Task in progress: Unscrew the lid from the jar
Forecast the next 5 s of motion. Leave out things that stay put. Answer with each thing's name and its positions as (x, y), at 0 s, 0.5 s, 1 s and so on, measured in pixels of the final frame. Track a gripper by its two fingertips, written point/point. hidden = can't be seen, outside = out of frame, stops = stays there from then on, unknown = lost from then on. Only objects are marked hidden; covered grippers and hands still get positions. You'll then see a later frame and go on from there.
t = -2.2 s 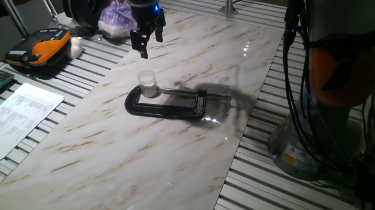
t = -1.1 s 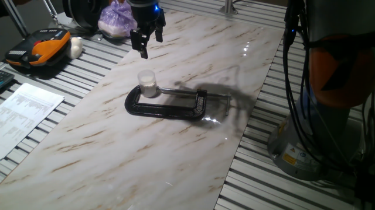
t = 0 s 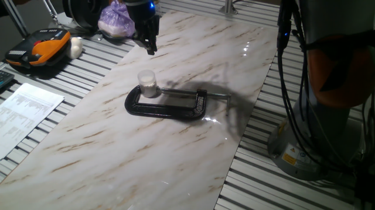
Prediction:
gripper: (151, 53)/(154, 50) (152, 52)/(152, 52) (151, 53)/(151, 53) (149, 58)/(149, 58) (148, 63)/(148, 63) (147, 66)/(147, 66) (146, 69)/(146, 69) (145, 70)/(145, 70) stops

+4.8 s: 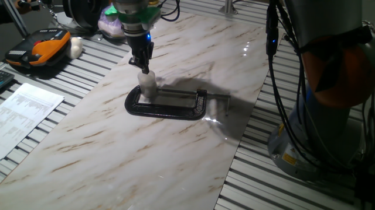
gripper: (145, 72)/(145, 72) (145, 72)/(145, 72) (145, 72)/(145, 72) (145, 72)/(145, 72) (145, 72)/(145, 72) (144, 72)/(144, 72) (146, 72)/(146, 72) (145, 73)/(145, 72) (142, 76)/(148, 70) stops

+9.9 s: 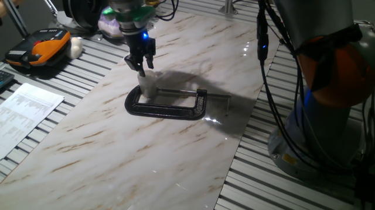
gripper: (143, 74)/(150, 68) (144, 73)/(150, 70) (139, 74)/(153, 68) (137, 73)/(155, 68) (140, 73)/(153, 70) (139, 72)/(155, 71) (138, 71)/(156, 71) (141, 71)/(154, 73) (142, 71)/(154, 74) (142, 71)/(153, 75) (138, 69)/(156, 75)

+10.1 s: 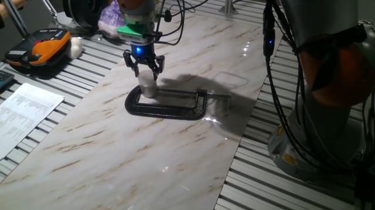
gripper: (138, 75)/(154, 78) (138, 75)/(154, 78) (138, 76)/(154, 77) (137, 76)/(154, 76) (137, 77)/(154, 76) (137, 78)/(154, 75) (138, 78)/(153, 74) (138, 79)/(152, 72) (138, 79)/(151, 71) (138, 78)/(149, 69) (137, 76)/(147, 67)

